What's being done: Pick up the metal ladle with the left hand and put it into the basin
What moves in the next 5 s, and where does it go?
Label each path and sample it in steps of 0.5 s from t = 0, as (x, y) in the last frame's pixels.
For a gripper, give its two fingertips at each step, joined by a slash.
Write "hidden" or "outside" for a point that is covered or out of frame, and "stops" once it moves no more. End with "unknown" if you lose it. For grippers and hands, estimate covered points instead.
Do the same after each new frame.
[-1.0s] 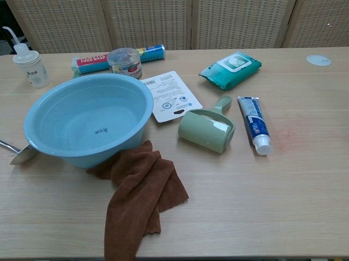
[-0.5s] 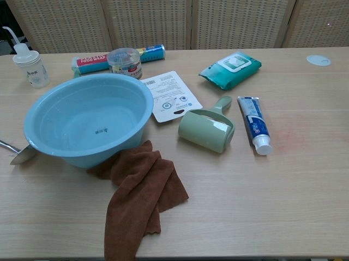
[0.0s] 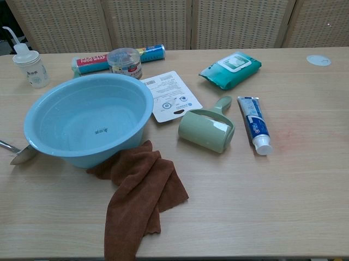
metal ladle: (19, 152) (19, 152) (19, 152) (19, 152) (18, 152) (15, 152) (5, 160) (2, 138) (21, 103) (65, 93) (92, 103)
left gripper: outside outside outside outside outside outside outside outside outside (29, 58)/(34, 54) (60, 68)/(65, 64)

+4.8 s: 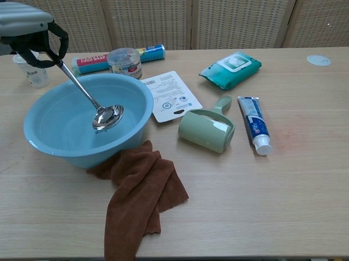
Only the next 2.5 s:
metal ladle: (89, 99) (95, 110) (101, 115) (107, 110) (98, 104) (86, 95)
left gripper: (56, 64)/(61, 59) (66, 74)/(72, 70) (75, 78)/(81, 74) (78, 71)/(84, 66) (66, 58)/(73, 53) (49, 48)/(56, 44)

